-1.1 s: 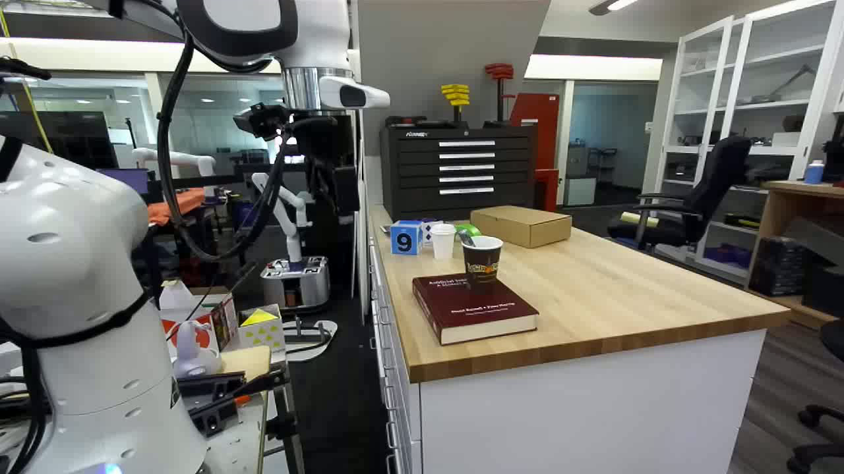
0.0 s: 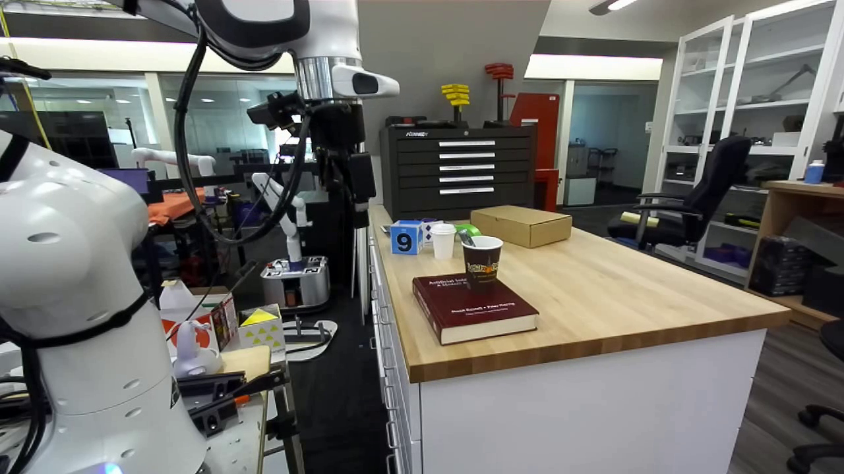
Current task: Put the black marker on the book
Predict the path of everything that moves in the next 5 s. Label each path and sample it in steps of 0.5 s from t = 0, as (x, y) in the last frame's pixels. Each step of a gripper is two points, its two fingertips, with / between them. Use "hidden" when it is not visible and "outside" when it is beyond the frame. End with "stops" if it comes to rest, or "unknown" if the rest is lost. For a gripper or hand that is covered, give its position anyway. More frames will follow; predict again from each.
gripper: (362, 226)/(340, 215) (400, 211)/(373, 205) (430, 198)/(400, 195) (442, 194)/(410, 193) (444, 193)/(412, 193) (453, 200)/(421, 198) (465, 208)/(434, 206) (475, 217)/(446, 214) (478, 234)/(449, 229) (478, 242)/(454, 237) (474, 244)/(464, 241)

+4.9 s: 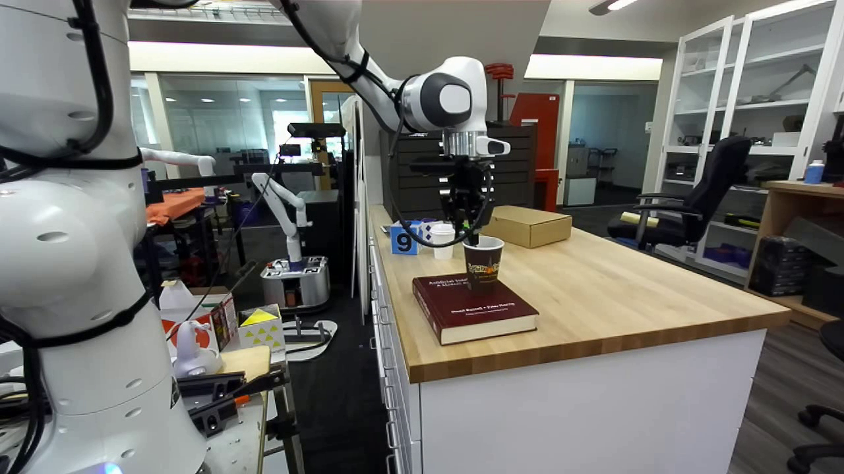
black marker: (477, 254) (478, 249) (476, 226) (478, 201) (491, 205) (496, 228) (489, 255) (483, 280) (491, 280) (498, 280) (500, 284)
gripper: (475, 244)/(461, 241) (473, 241)/(466, 239) (470, 219)/(462, 218) (470, 184)/(462, 184) (485, 188)/(477, 189) (487, 214)/(480, 214) (478, 249)/(471, 248) (476, 265)/(469, 263) (485, 259)/(478, 258) (493, 270)/(486, 269) (482, 277)/(474, 276)

